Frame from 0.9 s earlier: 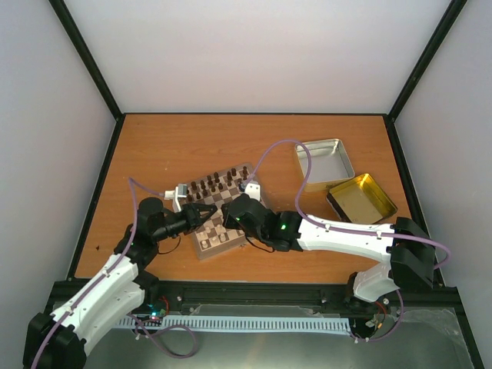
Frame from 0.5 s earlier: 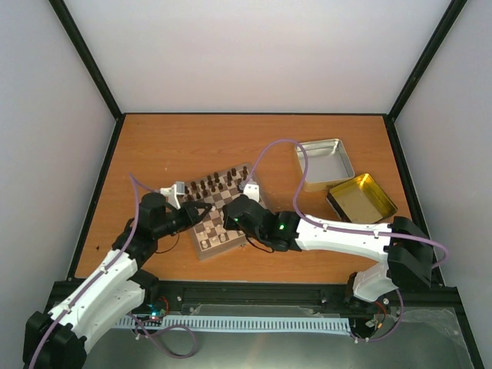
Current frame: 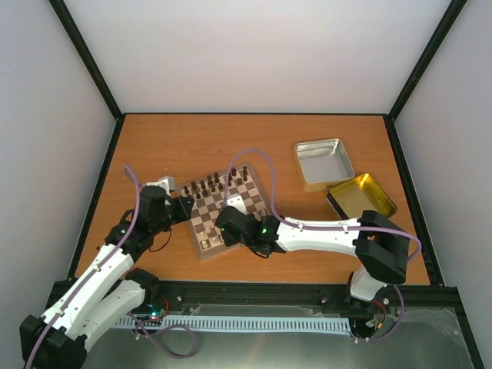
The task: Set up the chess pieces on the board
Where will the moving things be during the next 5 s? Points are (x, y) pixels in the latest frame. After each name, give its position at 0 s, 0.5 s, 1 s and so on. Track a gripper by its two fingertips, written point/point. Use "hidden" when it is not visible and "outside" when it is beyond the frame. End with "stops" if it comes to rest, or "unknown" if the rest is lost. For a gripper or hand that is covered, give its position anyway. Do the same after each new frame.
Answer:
robot's left gripper: (190, 202)/(192, 201) (189, 204)/(192, 203) (190, 204)/(193, 203) (205, 202)/(207, 202) (230, 220)/(233, 220) (228, 224)/(230, 225) (228, 223)/(232, 224) (228, 221)/(233, 223) (226, 216)/(232, 217) (227, 219)/(232, 221) (226, 220)/(231, 221)
robot's right gripper: (225, 224)/(231, 222) (225, 230)/(231, 227) (226, 234)/(236, 229) (235, 212)/(251, 210) (273, 210)/(289, 213) stops

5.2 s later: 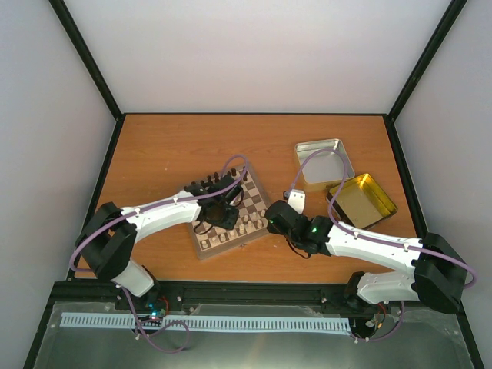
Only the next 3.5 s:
robot's left gripper: (226, 220)/(231, 222) (218, 212)/(225, 214) (205, 220)/(207, 220) (207, 225)/(209, 226) (207, 218)/(211, 219) (169, 185)/(197, 185) (116, 190)/(148, 185) (96, 195)/(129, 189)
robot's right gripper: (270, 212)/(286, 215) (270, 212)/(286, 215) (270, 212)/(286, 215) (270, 212)/(286, 215) (270, 212)/(286, 215) (297, 194)/(324, 197) (333, 183)/(370, 188) (355, 187)/(392, 193)

